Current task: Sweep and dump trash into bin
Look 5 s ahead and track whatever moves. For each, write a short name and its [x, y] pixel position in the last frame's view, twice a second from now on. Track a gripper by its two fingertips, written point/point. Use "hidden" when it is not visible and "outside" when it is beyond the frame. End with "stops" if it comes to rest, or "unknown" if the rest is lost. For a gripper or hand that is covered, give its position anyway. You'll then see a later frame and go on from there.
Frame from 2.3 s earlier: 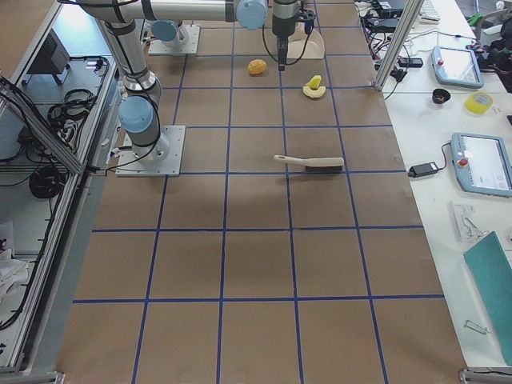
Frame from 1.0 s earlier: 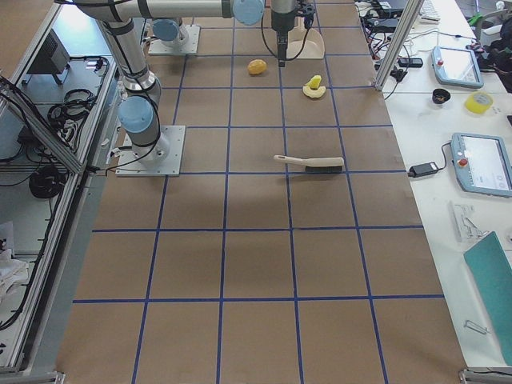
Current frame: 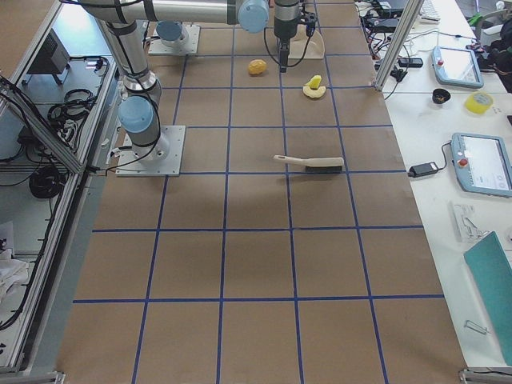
beige dustpan: [302, 41] [302, 41] [302, 41] [302, 41] [302, 41] [302, 41] [302, 41] [302, 41] [304, 40] [308, 39] [312, 38]
robot's left gripper: outside outside outside [295, 6]/[306, 8] [298, 16]/[308, 17] [299, 20]/[308, 20] [299, 20]/[308, 20] [293, 18]/[306, 19] [292, 21]/[304, 22] [297, 22]/[302, 22] [304, 17]/[310, 17]
robot's right gripper: [284, 57]/[283, 72] [283, 70]/[283, 85] [291, 97]/[292, 112] [296, 133]/[298, 150] [296, 149]/[297, 166] [283, 153]/[284, 169] [284, 154]/[284, 170] [285, 157]/[285, 168] stops

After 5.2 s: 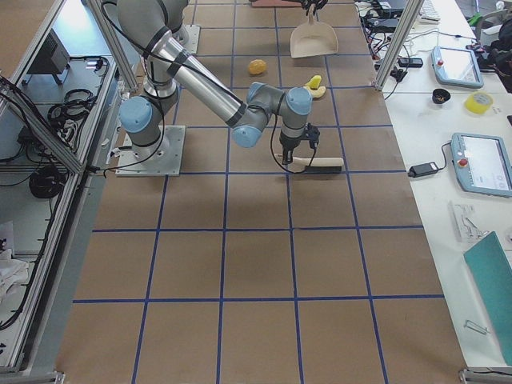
cream hand brush with black bristles: [314, 163] [315, 160] [315, 140] [314, 117] [310, 108] [306, 100] [302, 92] [298, 87] [295, 82] [297, 79] [299, 76]
beige dustpan: [314, 38] [318, 44] [319, 51] [320, 59] [317, 60] [314, 61] [311, 63] [312, 65] [312, 67] [312, 70] [311, 73]
yellow sponge piece: [314, 82] [314, 82] [314, 82] [314, 82] [314, 82] [314, 82] [315, 82] [315, 80] [316, 78] [320, 77] [324, 75]
pale crescent-shaped scrap: [314, 93] [314, 93] [314, 93] [314, 93] [314, 92] [314, 92] [314, 91] [314, 88] [315, 85] [319, 84] [322, 83]
robot's left gripper: [307, 18]/[313, 18] [311, 24]/[317, 24] [310, 34]/[316, 33] [309, 38]/[315, 37] [302, 43]/[308, 43] [301, 45]/[307, 45] [304, 39]/[310, 39] [303, 42]/[309, 42] [305, 47]/[311, 47] [306, 50]/[312, 50] [308, 54]/[314, 54]
robot's right gripper: [285, 160]/[285, 165] [287, 156]/[287, 161] [289, 140]/[290, 144] [285, 112]/[286, 116] [279, 97]/[280, 102] [277, 89]/[277, 93] [277, 90]/[277, 94] [271, 82]/[271, 86] [268, 74]/[268, 78] [270, 69]/[269, 73] [272, 74]/[272, 77]

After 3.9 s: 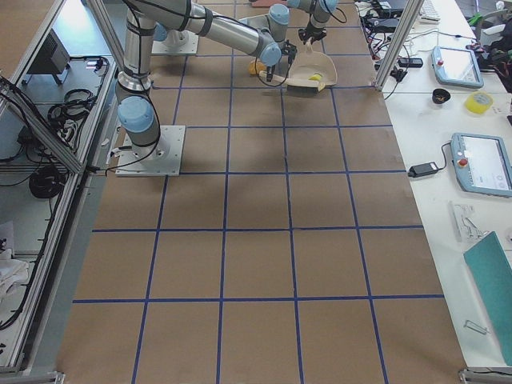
cream hand brush with black bristles: [294, 82] [296, 79] [298, 77] [295, 74] [288, 73] [279, 72] [268, 74] [263, 76] [258, 79] [254, 78] [250, 75]
beige dustpan: [312, 66] [312, 69] [311, 72] [311, 65] [310, 49] [303, 34] [287, 26] [275, 33] [263, 40] [255, 45] [254, 48]
yellow sponge piece: [315, 78] [319, 77] [323, 76] [324, 66] [323, 49] [316, 34] [300, 27] [287, 34] [274, 40] [266, 45] [265, 48]
pale crescent-shaped scrap: [314, 86] [318, 84] [321, 83] [322, 74] [321, 57] [315, 41] [298, 34] [285, 41] [272, 47] [264, 52] [263, 54]
robot's left gripper: [305, 46]/[310, 46] [306, 49]/[312, 49] [308, 53]/[314, 54] [309, 54]/[315, 54] [310, 39]/[316, 40] [303, 15]/[309, 16] [285, 9]/[290, 10] [271, 9]/[277, 10] [259, 16]/[265, 17] [249, 23]/[255, 24] [248, 26]/[254, 26]
robot's right gripper: [269, 77]/[268, 81] [269, 68]/[268, 72] [272, 73]/[271, 77] [270, 71]/[270, 75] [264, 70]/[263, 74] [250, 64]/[249, 68] [237, 66]/[236, 70] [231, 73]/[230, 77] [233, 74]/[232, 77] [229, 72]/[228, 75] [226, 67]/[225, 70]

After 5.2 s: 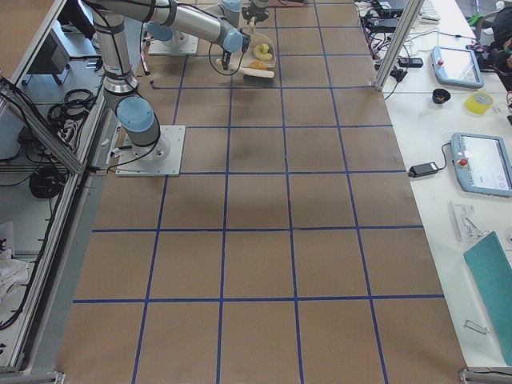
cream hand brush with black bristles: [249, 73] [250, 64] [254, 58] [262, 59] [269, 61] [282, 70] [294, 89] [305, 111] [315, 132] [318, 144] [318, 153]
beige dustpan: [254, 49] [255, 51] [256, 53] [258, 52] [260, 51] [272, 37] hidden hidden hidden hidden hidden
orange potato-shaped lump: [258, 66] [254, 57] [253, 50] [254, 50] [256, 50] [268, 37] hidden hidden hidden hidden hidden
yellow sponge piece: [264, 49] [266, 50] [268, 51] [271, 51] [273, 51] [284, 36] hidden hidden hidden hidden hidden
pale crescent-shaped scrap: [262, 55] [263, 55] [265, 55] [267, 56] [270, 56] [282, 43] hidden hidden hidden hidden hidden
robot's left gripper: [248, 26]/[254, 27] [251, 28]/[256, 28] [253, 33]/[259, 34] [256, 35]/[262, 37] [260, 34]/[266, 36] [272, 19]/[278, 20] outside outside outside outside outside
robot's right gripper: [227, 62]/[226, 66] [226, 54]/[225, 58] [230, 55]/[229, 59] [235, 62]/[235, 65] [241, 59]/[240, 62] [255, 69]/[255, 72] [268, 86]/[268, 90] [281, 117]/[281, 122] [291, 138]/[291, 143] [292, 153]/[293, 158] [289, 155]/[289, 160]

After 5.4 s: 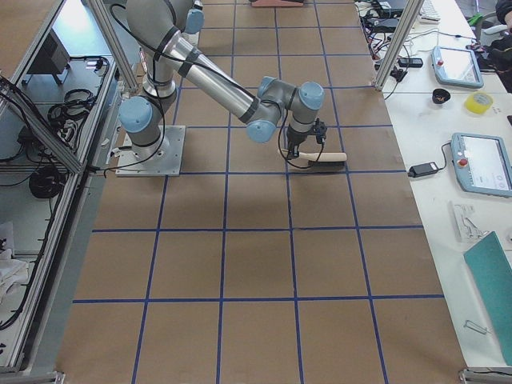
robot's right gripper: [289, 155]/[289, 160] [288, 154]/[289, 159] [285, 153]/[285, 159] [285, 154]/[286, 159] [286, 154]/[286, 159] [286, 154]/[286, 159] [286, 154]/[286, 159] [286, 151]/[286, 161] [286, 148]/[287, 163] [288, 143]/[289, 161] [290, 135]/[291, 153]

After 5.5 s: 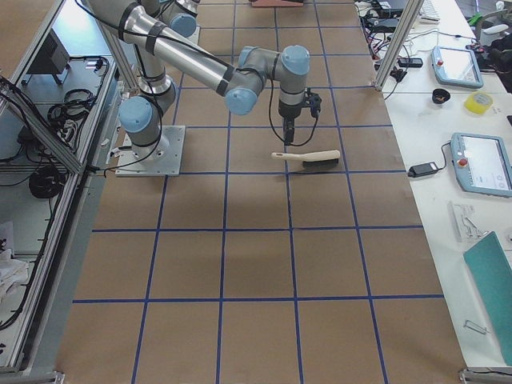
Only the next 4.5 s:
beige dustpan: hidden hidden hidden hidden [312, 1] [313, 8] [314, 17] [314, 25] [309, 31] [305, 37]
robot's left gripper: outside outside outside outside outside outside outside/[312, 0] [306, 11]/[311, 11] [300, 17]/[306, 17] [300, 17]/[305, 18]
robot's right gripper: [283, 118]/[283, 136] [290, 91]/[290, 108] [292, 72]/[291, 88] [287, 67]/[286, 83] [282, 62]/[282, 78] [278, 61]/[278, 77] [276, 61]/[274, 77] [272, 63]/[269, 79] [277, 59]/[274, 76] [278, 53]/[274, 70]

